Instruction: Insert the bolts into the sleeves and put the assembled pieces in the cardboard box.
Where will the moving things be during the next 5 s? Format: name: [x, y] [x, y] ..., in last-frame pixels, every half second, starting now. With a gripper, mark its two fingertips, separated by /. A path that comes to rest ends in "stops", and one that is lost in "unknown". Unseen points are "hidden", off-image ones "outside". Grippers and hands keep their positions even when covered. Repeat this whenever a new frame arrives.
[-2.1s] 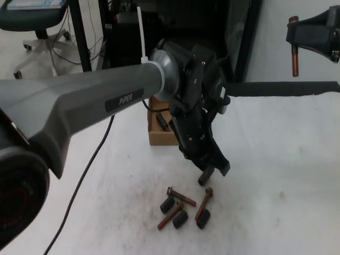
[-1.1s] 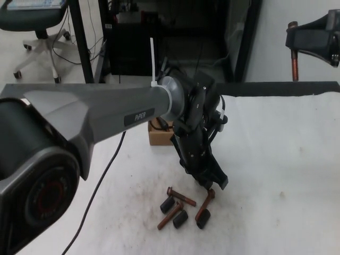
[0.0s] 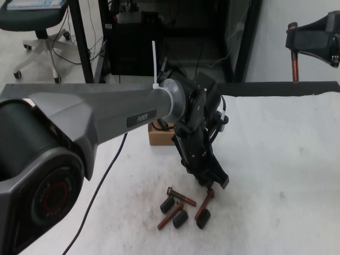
rusty bolt: [294, 52] [294, 55] [294, 57] [302, 39] [262, 43] [210, 54] [194, 50] [160, 82] [154, 50] [151, 72] [145, 79]
black sleeve: [205, 180] [205, 180] [202, 172] [183, 136] [163, 130] [142, 131] [154, 152] [156, 159] [152, 148] [150, 137] [147, 127]
left gripper: [200, 180]/[209, 185] [200, 180]/[207, 185] [199, 172]/[206, 177] [179, 135]/[187, 140] [159, 131]/[169, 140] [139, 135]/[151, 149] [150, 153]/[160, 173] [152, 159]/[162, 181] [148, 149]/[160, 169] [146, 137]/[158, 155] [143, 128]/[156, 144]
right gripper: [288, 32]/[287, 42] [288, 35]/[287, 45] [288, 37]/[287, 47] [299, 19]/[295, 28] [261, 19]/[256, 31] [211, 24]/[205, 38] [194, 20]/[186, 38] [158, 54]/[150, 71] [152, 18]/[143, 38] [147, 44]/[139, 62] [143, 51]/[135, 69]

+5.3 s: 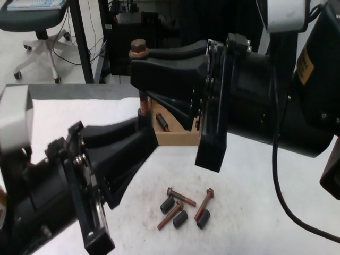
rusty bolt: [142, 82] [137, 96] [132, 103] [137, 117] [137, 121] [154, 117] [172, 112] [185, 110] [182, 118] [179, 123] [178, 123]
black sleeve: [145, 122] [137, 103] [131, 91] [136, 105] [137, 109] [154, 108] [172, 106] [186, 107] [183, 116] [179, 122] [179, 122]
left gripper: [141, 122]/[155, 137] [132, 102]/[147, 118] [126, 90]/[142, 106] [132, 103]/[146, 118] [133, 107]/[146, 123] [151, 106]/[161, 117] [169, 104]/[177, 111] [183, 104]/[189, 109] [179, 109]/[187, 113] [170, 80]/[182, 85] [147, 45]/[159, 53]
right gripper: [140, 55]/[132, 73] [139, 54]/[130, 78] [139, 54]/[128, 81] [154, 34]/[142, 57] [159, 2]/[144, 24] [196, 25]/[186, 43] [233, 49]/[227, 62] [263, 70]/[260, 80] [263, 81]/[261, 90] [258, 88]/[256, 97] [230, 123]/[229, 131]

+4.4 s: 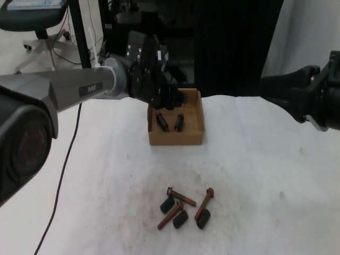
black sleeve: [167, 205] [167, 205] [167, 205] [167, 205] [167, 205] [167, 205] [164, 201] [162, 198] stops
left gripper: [173, 97]/[184, 101] [159, 13]/[172, 19] [98, 174]/[108, 186] [88, 227]/[96, 253] [88, 229]/[95, 254] [86, 237]/[88, 254] [86, 237]/[88, 254] [86, 236]/[89, 254] stops
right gripper: [263, 81]/[261, 90] [240, 115]/[238, 123] [190, 156]/[192, 164] [178, 181]/[184, 189] [178, 189]/[176, 201] [177, 188]/[174, 200] [177, 187]/[174, 198] [180, 186]/[176, 196] stops

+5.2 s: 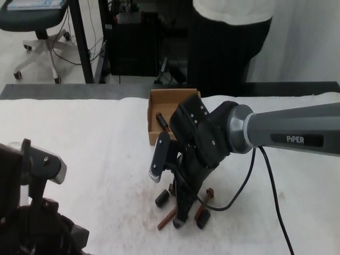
rusty bolt: [183, 194] [197, 120] [251, 83] [286, 95] [291, 91] [292, 91] [292, 93] [292, 94] [292, 94] [292, 94] [291, 87]
black sleeve: [162, 198] [162, 198] [162, 198] [162, 198] [162, 198] [162, 198] [162, 198] [162, 198] [162, 198] [162, 199] [172, 162]
left gripper: [87, 234]/[91, 254] [113, 209]/[114, 218] [134, 185]/[149, 189] [159, 179]/[172, 189] [151, 191]/[163, 202] [153, 189]/[164, 200] [157, 185]/[168, 195] [159, 186]/[169, 195] [156, 195]/[166, 206] [157, 198]/[165, 206] [168, 162]/[174, 168]
right gripper: [180, 189]/[177, 196] [193, 108]/[189, 116] [244, 66]/[240, 75] [279, 78]/[277, 88] [285, 73]/[282, 84] [285, 73]/[283, 84] [285, 75]/[282, 86] [285, 76]/[282, 87] [285, 76]/[282, 87] [285, 76]/[282, 87] [285, 69]/[282, 80]

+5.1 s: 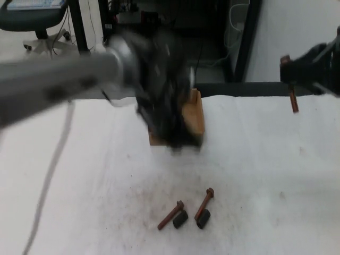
rusty bolt: [290, 83] [272, 3] [199, 35] [178, 11] [165, 33] [157, 42] [162, 44] [162, 45] [161, 42] [158, 72] [149, 74]
black sleeve: [177, 143] [190, 95] [176, 115] [171, 102] [171, 98] [170, 96] [168, 85] [164, 66] [161, 56] [157, 60] [148, 63]
left gripper: [173, 144]/[180, 149] [187, 89]/[194, 99] [172, 114]/[180, 131] [167, 102]/[176, 117] [166, 98]/[176, 114] [165, 96]/[175, 113] [163, 85]/[174, 101] [158, 65]/[171, 82] [154, 53]/[168, 71] [151, 58]/[165, 74] [142, 61]/[154, 75]
right gripper: [285, 65]/[282, 76] [273, 0]/[267, 0] [197, 12]/[193, 25] [176, 0]/[169, 4] [162, 3]/[156, 21] [153, 10]/[147, 28] [157, 12]/[151, 31] [156, 14]/[150, 33] [156, 9]/[149, 29] [164, 9]/[149, 34] [172, 0]/[158, 21]

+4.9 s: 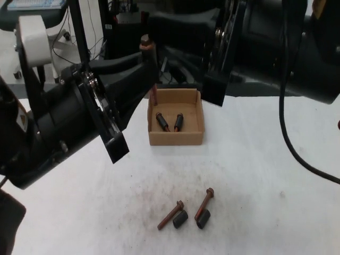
rusty bolt: [178, 123] [178, 123] [178, 123] [178, 123] [180, 124] [182, 125] [184, 126] stops
black sleeve: [179, 122] [179, 122] [179, 122] [179, 122] [181, 123] [183, 124] [185, 125] stops
rusty bolt: [150, 70] [143, 90] [168, 80] [172, 98] [173, 108] [171, 113] [170, 117] [170, 119] [170, 119] [170, 119] hidden
black sleeve: [149, 58] [143, 80] [169, 73] [172, 93] [173, 104] [172, 109] [171, 114] [171, 116] [171, 116] [171, 116] hidden
left gripper: [143, 57]/[156, 72] [138, 78]/[149, 89] [165, 69]/[172, 76] [168, 91]/[175, 95] [160, 110]/[170, 113] [145, 127]/[158, 129] [129, 144]/[146, 145] [132, 191]/[151, 191] [153, 188]/[166, 190] [156, 185]/[168, 191] [160, 199]/[173, 206]
right gripper: [164, 0]/[149, 27] [205, 0]/[191, 0] [257, 31]/[250, 41] [272, 68]/[267, 78] [275, 91]/[271, 100] [272, 103]/[269, 112] [268, 115]/[266, 124] [266, 120]/[264, 129] stops

